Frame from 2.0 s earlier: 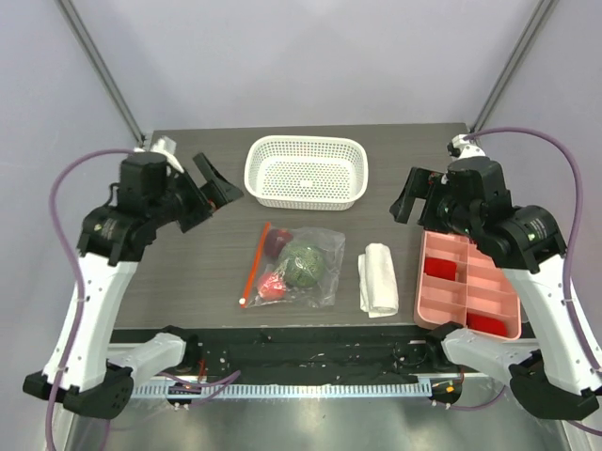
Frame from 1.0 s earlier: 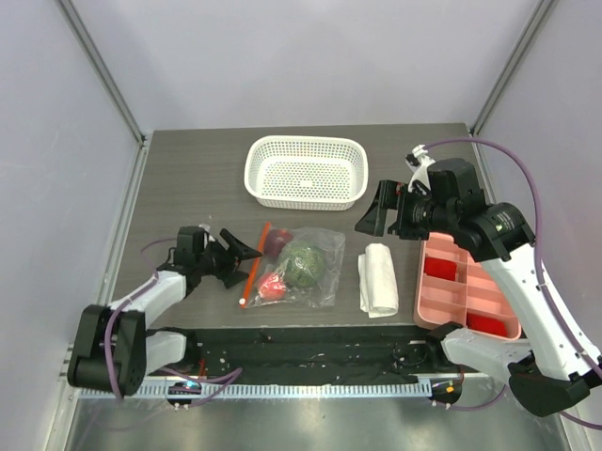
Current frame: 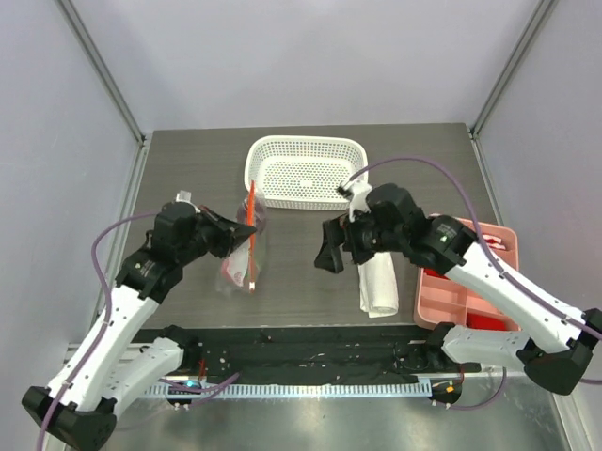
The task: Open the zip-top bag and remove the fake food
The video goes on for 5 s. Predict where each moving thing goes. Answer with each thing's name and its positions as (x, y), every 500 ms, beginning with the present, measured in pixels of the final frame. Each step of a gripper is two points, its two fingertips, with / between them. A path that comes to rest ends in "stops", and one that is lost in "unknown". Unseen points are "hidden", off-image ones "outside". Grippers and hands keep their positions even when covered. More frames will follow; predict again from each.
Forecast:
clear zip-top bag with orange zipper: (244, 246) (259, 260) (285, 262) (292, 262) (298, 269) (295, 269) (295, 270) (295, 270) (295, 271) (295, 272) (296, 266)
dark red apple: (250, 216) (255, 235) (263, 245) (263, 249) (267, 252) (261, 258) (259, 262) (259, 264) (262, 268) (268, 281) (271, 274)
green netted melon: (239, 250) (253, 262) (277, 269) (281, 270) (293, 275) (294, 276) (293, 276) (293, 277) (295, 281) (298, 289) (294, 284)
pink-orange peach: (235, 269) (261, 276) (299, 272) (306, 270) (313, 275) (315, 278) (315, 277) (315, 277) (318, 274) (324, 264) (321, 257)
robot's left gripper: (254, 228)/(254, 228) (263, 232)/(263, 232) (269, 228)/(269, 228) (256, 242)/(267, 210) (277, 225)/(298, 235) (298, 233)/(307, 247) (314, 246)/(319, 258) (315, 255)/(316, 256) (301, 258)/(302, 260) (260, 268)/(262, 269) (252, 272)/(253, 274)
robot's right gripper: (316, 263)/(343, 248) (291, 298)/(314, 271) (306, 267)/(329, 251) (315, 248)/(315, 247) (310, 259)/(310, 259) (310, 260)/(310, 260) (308, 263)/(308, 263) (309, 262)/(309, 262) (315, 254)/(315, 254) (326, 237)/(326, 237) (327, 229)/(327, 229)

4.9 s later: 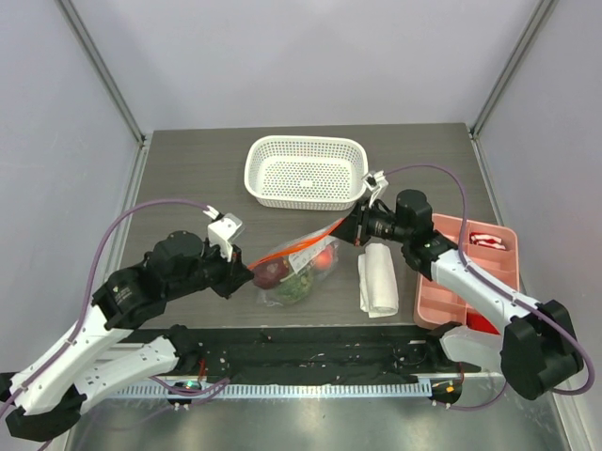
clear zip-top bag with orange zipper: (295, 266) (299, 262) (300, 251) (301, 253) (302, 255) (302, 256) (301, 257) (300, 257) (295, 254) (279, 256) (285, 258)
dark red apple: (270, 273) (275, 275) hidden hidden (278, 237) (279, 237) (279, 238) (279, 235) (283, 240) (294, 251) (307, 246)
green netted melon: (293, 283) (294, 282) (289, 269) (291, 271) (292, 273) (292, 274) (291, 275) (288, 273) (285, 269) (271, 257) (271, 252)
pink-orange peach: (321, 257) (322, 257) (321, 259) (320, 265) (320, 268) (319, 270) (317, 272) (316, 275) (301, 274) (255, 277) (273, 285)
robot's left gripper: (251, 272)/(253, 273) (248, 275)/(263, 288) (283, 221)/(294, 230) (289, 208)/(300, 201) (281, 228)/(287, 215) (284, 223)/(287, 214) (290, 218)/(290, 218) (285, 216)/(285, 216) (278, 219)/(278, 219) (276, 226)/(276, 226) (302, 232)/(302, 232)
robot's right gripper: (328, 229)/(329, 229) (330, 223)/(330, 223) (328, 228)/(328, 228) (325, 235)/(325, 235) (325, 237)/(325, 237) (324, 241)/(324, 240) (323, 243)/(323, 243) (328, 247)/(342, 240) (313, 221)/(329, 224) (303, 216)/(314, 218) (314, 249)/(324, 250)

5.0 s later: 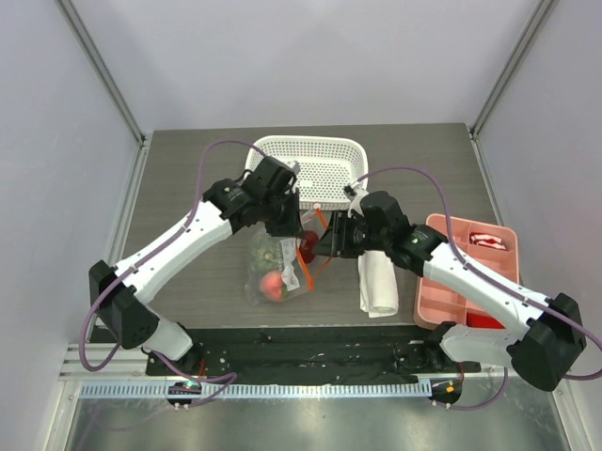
clear zip-top bag with orange zipper: (285, 258) (290, 260) (285, 265) (281, 267) (278, 272) (272, 272) stops
dark red apple: (308, 246) (313, 246) hidden hidden hidden (301, 257) (309, 251) (329, 196) (336, 187) (298, 183) (293, 168)
green netted melon: (271, 252) (274, 255) (266, 260) (258, 263) (253, 270) stops
pink-orange peach: (274, 286) (279, 286) (284, 288) (280, 291) (278, 295) (269, 299) stops
robot's left gripper: (304, 235)/(304, 235) (312, 236)/(312, 236) (314, 242)/(314, 242) (315, 245)/(315, 245) (311, 251)/(311, 251) (296, 253)/(296, 253) (285, 255)/(285, 255) (285, 257)/(285, 257) (286, 258)/(286, 258) (289, 251)/(289, 251) (293, 248)/(293, 248)
robot's right gripper: (313, 251)/(323, 251) (304, 244)/(320, 244) (299, 253)/(321, 253) (287, 251)/(306, 248) (283, 251)/(294, 249) (297, 252)/(309, 249) (313, 245)/(327, 242) (330, 177)/(346, 179) (335, 179)/(352, 180) (333, 183)/(355, 183) (303, 240)/(313, 237)

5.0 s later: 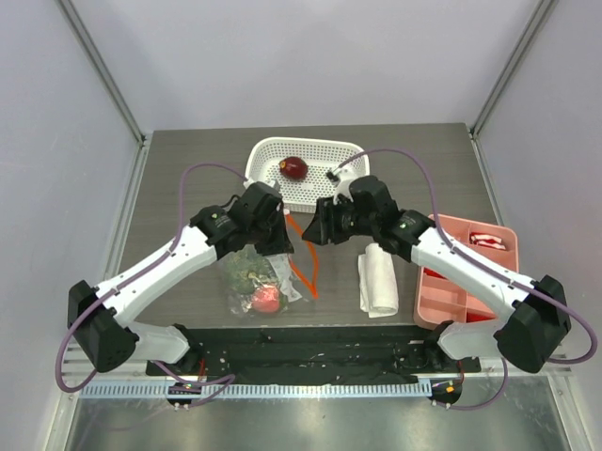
clear zip-top bag with orange zipper: (269, 270) (300, 260) (312, 257) (312, 258) (310, 260) (311, 258) (311, 255) (318, 250) (320, 227) (309, 240) (296, 261)
dark red apple: (293, 168) (290, 171) (285, 178) (289, 169) (280, 178) (288, 173) (282, 178) stops
green netted melon: (249, 272) (286, 260) (310, 257) (310, 257) (309, 257) (312, 251) (309, 254) (300, 247) (297, 228) (294, 227) (287, 217)
pink-orange peach: (266, 299) (297, 287) (305, 285) (305, 285) (306, 292) (313, 283) (318, 278) (340, 263) (347, 228) (323, 238) (297, 259)
robot's left gripper: (292, 249)/(292, 249) (305, 232)/(305, 232) (306, 234)/(306, 234) (309, 231)/(309, 231) (299, 253)/(299, 253) (297, 258)/(297, 258) (289, 249)/(289, 249) (279, 246)/(279, 246) (284, 244)/(284, 244) (277, 238)/(277, 238) (276, 242)/(276, 242)
robot's right gripper: (304, 236)/(315, 233) (297, 256)/(303, 254) (298, 261)/(312, 257) (302, 266)/(305, 266) (301, 246)/(302, 246) (310, 229)/(311, 229) (312, 235)/(313, 236) (302, 225)/(303, 225) (289, 197)/(289, 198) (279, 228)/(279, 229) (268, 193)/(268, 194)

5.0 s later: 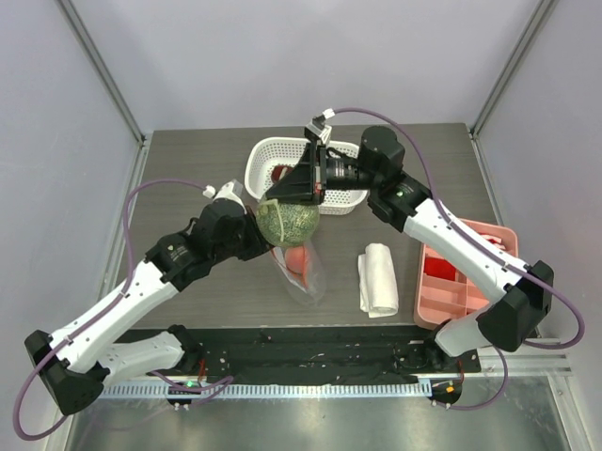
clear zip-top bag with orange zipper: (296, 261) (280, 259) (265, 259) (269, 257) (275, 259) (282, 259) (284, 259) (306, 250) (315, 252) (310, 256) (296, 262)
green netted melon: (287, 218) (276, 186) (289, 181) (323, 166) (330, 172) (315, 178) (314, 184) stops
pink-orange peach: (297, 259) (284, 265) (265, 270) (263, 270) (265, 268) (266, 267) (268, 266) (301, 257) (304, 252) (296, 254) (282, 253)
robot's left gripper: (277, 241)/(277, 241) (260, 244)/(260, 244) (259, 244)/(259, 244) (273, 244)/(273, 244) (288, 242)/(288, 242) (304, 237)/(304, 237) (306, 235)/(306, 235) (312, 223)/(312, 223) (296, 240)/(296, 240) (284, 246)/(284, 246) (272, 260)/(272, 260)
robot's right gripper: (267, 196)/(267, 197) (283, 170)/(283, 170) (299, 161)/(300, 161) (313, 165)/(315, 166) (329, 162)/(350, 170) (354, 186)/(374, 188) (308, 235)/(309, 235) (308, 240)/(309, 241) (308, 243)/(316, 243) (293, 248)/(314, 245) (278, 262)/(300, 257)

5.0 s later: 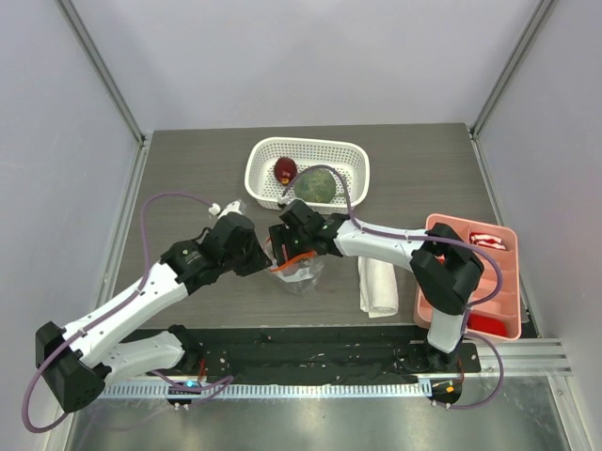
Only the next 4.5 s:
clear zip-top bag with orange zipper: (295, 262) (280, 262) (279, 258) (299, 257) (309, 252) (294, 256) (252, 246) (234, 258) (245, 265) (250, 268)
pink-orange peach: (281, 253) (270, 256) (271, 252) (281, 244) (283, 233) (290, 222) (335, 172) (342, 168) (316, 166) (304, 165)
robot's left gripper: (270, 262)/(270, 262) (259, 272)/(259, 272) (254, 275)/(254, 275) (259, 265)/(259, 265) (269, 260)/(269, 260) (259, 254)/(259, 254) (233, 230)/(233, 230) (251, 237)/(251, 237) (251, 227)/(286, 231) (266, 202)/(298, 198)
robot's right gripper: (277, 262)/(299, 257) (263, 264)/(287, 256) (267, 259)/(285, 252) (275, 257)/(297, 250) (272, 239)/(294, 245) (285, 223)/(301, 232) (328, 179)/(350, 183) (335, 168)/(358, 169) (333, 163)/(362, 164) (353, 178)/(389, 182)

